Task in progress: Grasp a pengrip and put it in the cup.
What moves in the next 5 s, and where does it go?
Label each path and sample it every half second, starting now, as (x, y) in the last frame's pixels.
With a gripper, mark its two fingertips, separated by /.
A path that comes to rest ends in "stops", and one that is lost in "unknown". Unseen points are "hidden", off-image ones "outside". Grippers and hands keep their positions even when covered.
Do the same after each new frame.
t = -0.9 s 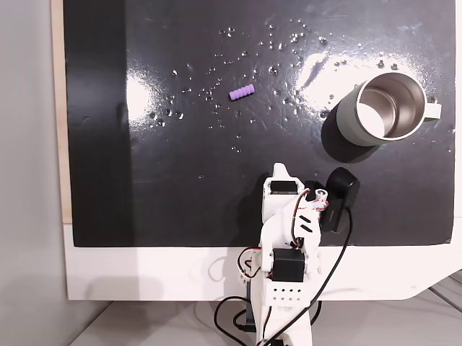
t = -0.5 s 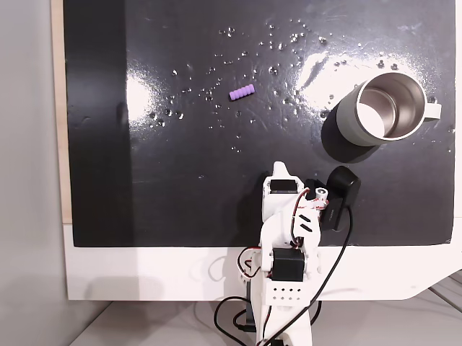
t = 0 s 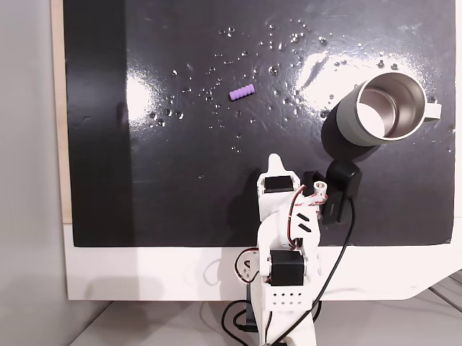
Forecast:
gripper: (278, 162)/(278, 162) (256, 128)/(256, 128) (245, 107)/(245, 102) (247, 100)/(247, 78) (246, 103)/(246, 82) (244, 106)/(244, 99) (244, 105)/(244, 104) (265, 82)/(265, 82) (370, 97)/(370, 96) (397, 112)/(397, 112) (392, 113)/(396, 100)

